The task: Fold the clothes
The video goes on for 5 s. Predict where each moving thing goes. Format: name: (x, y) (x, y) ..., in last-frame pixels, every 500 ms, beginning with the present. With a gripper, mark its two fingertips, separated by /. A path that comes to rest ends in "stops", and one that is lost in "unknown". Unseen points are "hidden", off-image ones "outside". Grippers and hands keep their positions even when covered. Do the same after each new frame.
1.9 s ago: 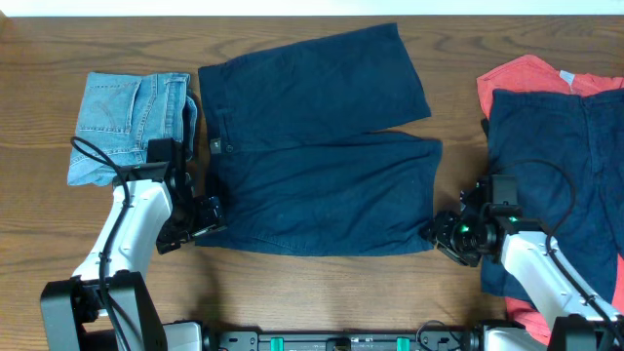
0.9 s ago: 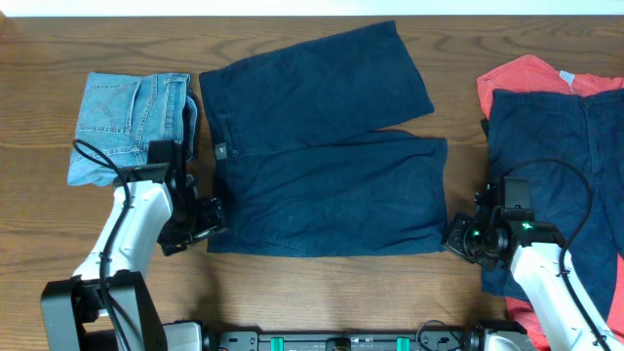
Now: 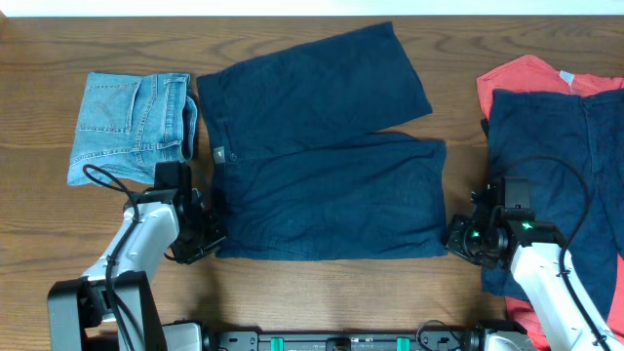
robot's right gripper: (444, 239)/(451, 243) (426, 246)/(447, 254) (427, 248)/(437, 255) (425, 243)/(440, 258) (432, 246)/(432, 246) (451, 237)/(454, 239) (430, 252)/(450, 266) (430, 257)/(430, 257) (447, 247)/(448, 248) (432, 262)/(452, 276) (427, 250)/(437, 260)

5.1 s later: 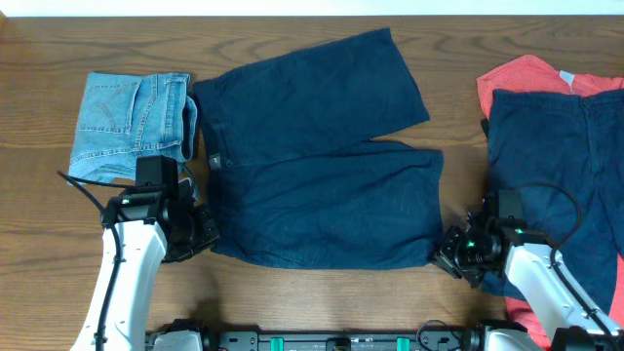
navy blue shorts: (317, 158) (318, 162) (324, 160) (330, 158) (331, 159) (319, 166) (318, 166) (319, 166) (324, 159) (334, 146) (337, 138)
robot's left gripper: (212, 238)/(213, 237) (212, 244)/(213, 243) (205, 244)/(206, 243) (218, 267)/(219, 266) (209, 224)/(210, 223) (200, 206)/(201, 206) (200, 209)/(201, 208) (200, 209)/(201, 208) (208, 209)/(209, 208) (217, 187)/(218, 186) (210, 170)/(220, 164)
robot's right gripper: (432, 259)/(432, 259) (436, 268)/(436, 268) (475, 204)/(475, 204) (501, 168)/(501, 168) (477, 103)/(477, 103) (440, 71)/(441, 71) (415, 155)/(433, 162) (412, 153)/(412, 153) (431, 90)/(431, 90) (437, 66)/(437, 66) (412, 41)/(417, 43)

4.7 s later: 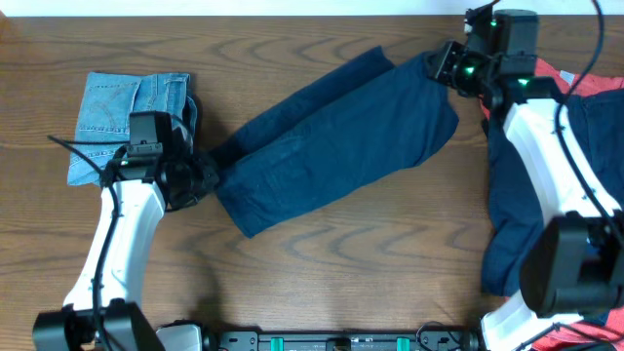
navy blue shorts: (337, 140) (337, 136) (336, 132) (332, 141) (325, 155) (319, 170) (322, 177) (323, 178) (319, 179) stops
robot's left gripper: (215, 179)/(216, 179) (207, 177)/(228, 163) (215, 182)/(238, 170) (245, 185)/(246, 184) (223, 205)/(224, 205) (194, 204)/(205, 201) (224, 205)/(240, 201) (226, 224)/(246, 220) (218, 218)/(239, 214) (211, 216)/(232, 213) (202, 215)/(231, 211)
robot's right gripper: (426, 56)/(426, 56) (387, 38)/(414, 50) (425, 106)/(453, 120) (440, 129)/(446, 131) (393, 130)/(396, 130) (413, 199)/(413, 199) (377, 141)/(399, 142) (397, 105)/(417, 108) (393, 114)/(411, 115) (395, 109)/(395, 109) (390, 85)/(416, 89)

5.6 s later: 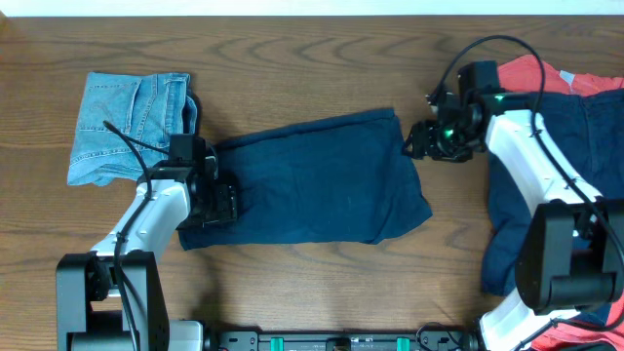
robot's right gripper: (404, 150)/(428, 152) (393, 128)/(415, 126) (392, 122)/(411, 123) (388, 121)/(404, 123) (389, 114)/(389, 114) (399, 94)/(399, 94) (396, 112)/(416, 114) (404, 159)/(417, 160) (408, 164)/(408, 164) (425, 135)/(442, 136) (421, 201)/(424, 201)

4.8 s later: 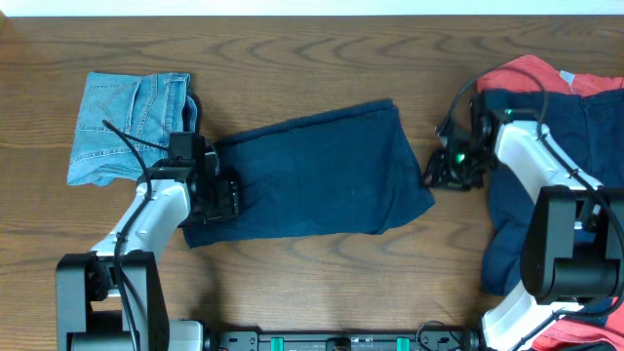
robot's left gripper: (203, 211)/(235, 206) (203, 210)/(235, 206) (203, 210)/(235, 205) (214, 197)/(237, 193) (240, 212)/(259, 209) (232, 231)/(249, 228) (224, 203)/(246, 201) (231, 202)/(252, 199) (231, 208)/(252, 205) (245, 199)/(263, 196) (239, 237)/(256, 234)
robot's right gripper: (422, 182)/(434, 184) (426, 195)/(426, 195) (433, 175)/(451, 177) (406, 179)/(411, 180) (398, 194)/(398, 195) (445, 197)/(445, 197) (399, 156)/(401, 156) (347, 141)/(349, 141) (417, 123)/(418, 123) (363, 167)/(368, 166) (346, 219)/(348, 218)

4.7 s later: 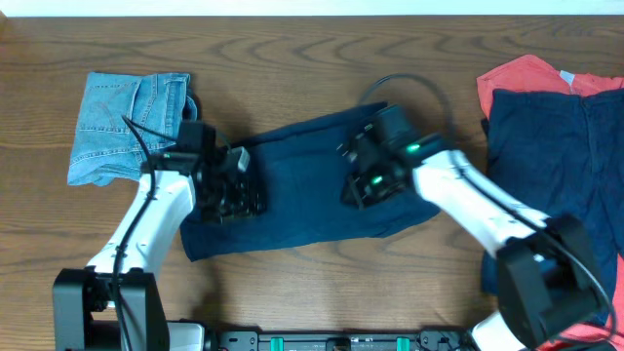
navy blue shorts: (308, 184) (310, 185) (312, 186) (310, 183) (313, 172) (319, 152) (320, 153) (328, 157) (336, 160) stops
robot's left gripper: (248, 214)/(265, 211) (234, 237)/(252, 234) (234, 225)/(253, 221) (235, 189)/(254, 187) (235, 190)/(254, 188) (236, 182)/(255, 181) (235, 191)/(244, 191) (214, 202)/(228, 200) (209, 195)/(230, 190) (257, 228)/(263, 226) (211, 210)/(219, 206)
robot's right gripper: (341, 202)/(346, 201) (358, 216)/(359, 216) (429, 190)/(436, 191) (382, 212)/(382, 212) (390, 174)/(390, 174) (394, 131)/(395, 131) (336, 190)/(337, 190) (368, 203)/(368, 203) (380, 156)/(383, 155) (400, 147)/(401, 147) (404, 132)/(411, 132)

